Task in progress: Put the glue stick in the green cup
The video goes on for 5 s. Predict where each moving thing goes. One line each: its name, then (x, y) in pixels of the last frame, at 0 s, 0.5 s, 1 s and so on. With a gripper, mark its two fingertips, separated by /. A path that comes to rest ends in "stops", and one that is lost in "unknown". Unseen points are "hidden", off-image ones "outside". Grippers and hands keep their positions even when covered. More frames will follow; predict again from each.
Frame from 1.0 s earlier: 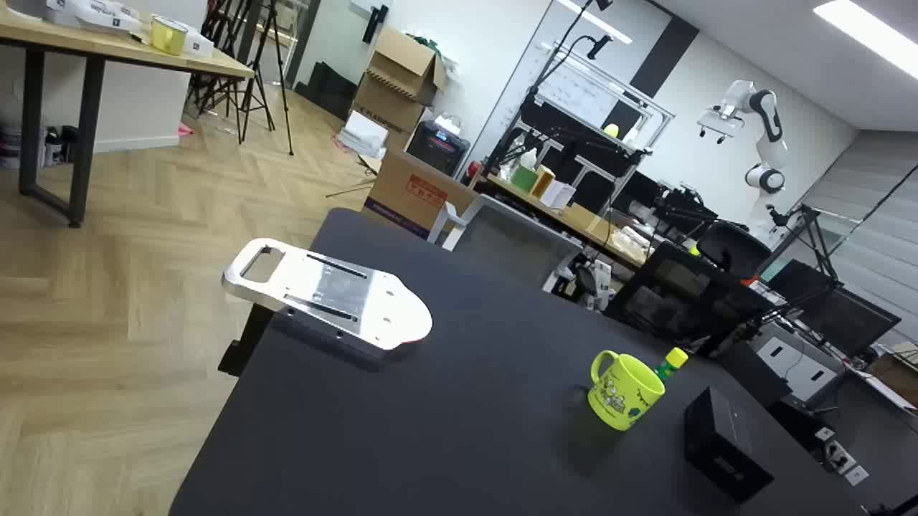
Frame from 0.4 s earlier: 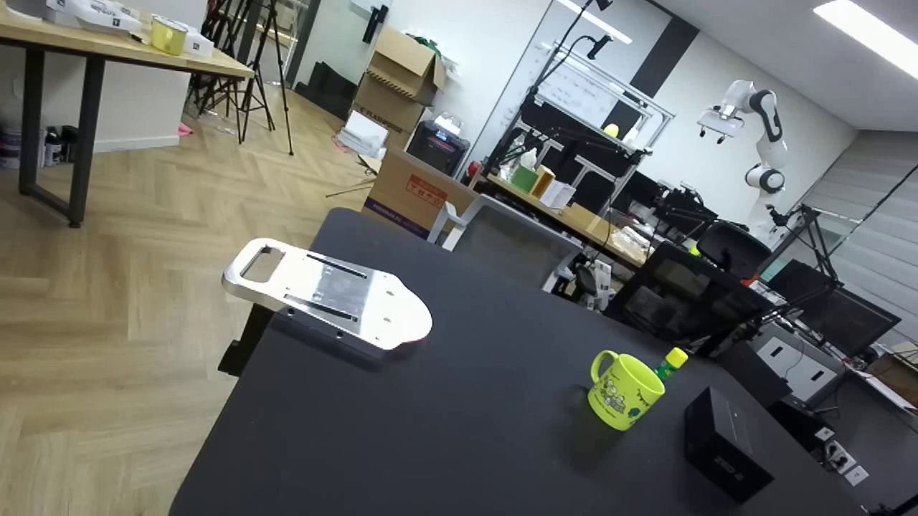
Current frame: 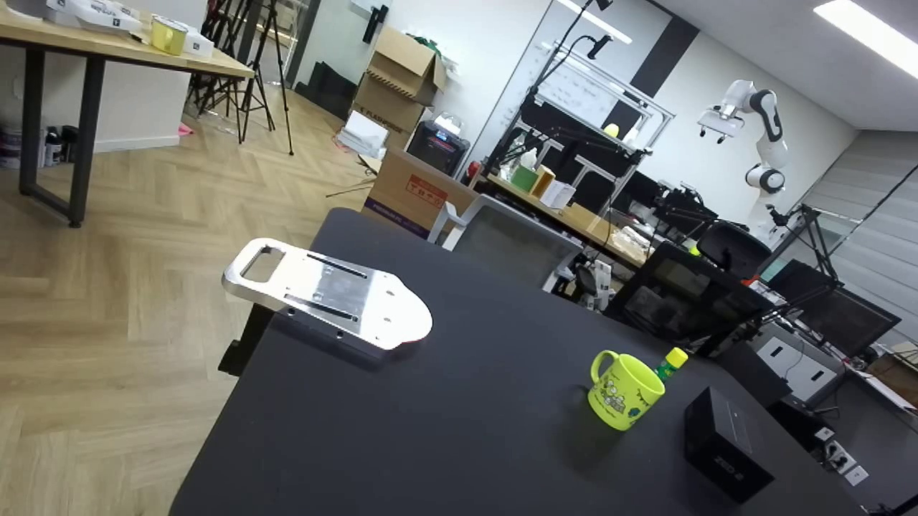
green glue stick with yellow cap: (661, 373) (661, 373) (661, 373) (661, 373) (661, 373) (661, 373) (661, 373) (662, 373) (663, 368) (665, 336) (671, 320)
black robot gripper: outside outside (838, 376)/(855, 401) (787, 366)/(818, 398) (777, 353)/(819, 374) (687, 334)/(715, 353) (674, 340)/(704, 358) (671, 348)/(697, 362) (669, 350)/(686, 357) (674, 317)/(691, 325) (681, 299)/(698, 308)

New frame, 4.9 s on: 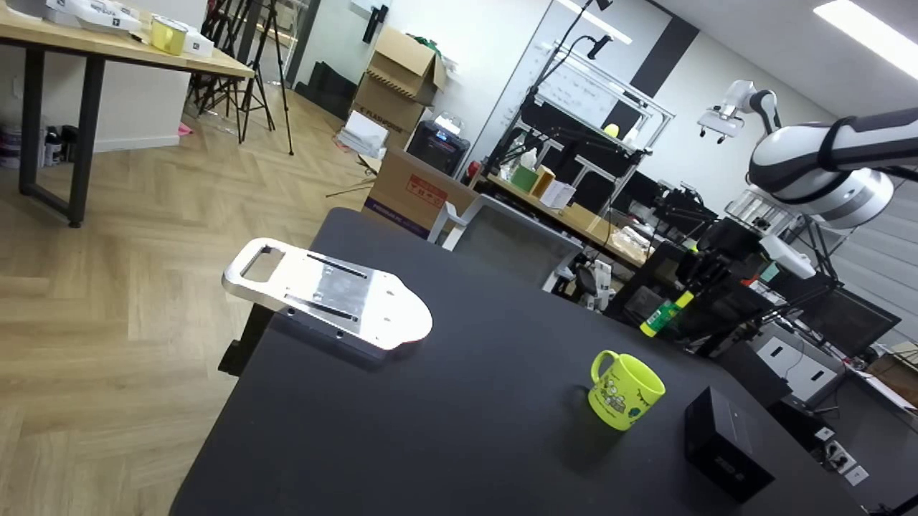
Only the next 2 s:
green glue stick with yellow cap: (667, 312) (682, 339) (694, 363) stops
black robot gripper: (677, 292)/(694, 301) (690, 317)/(710, 326) (701, 338)/(723, 348) stops

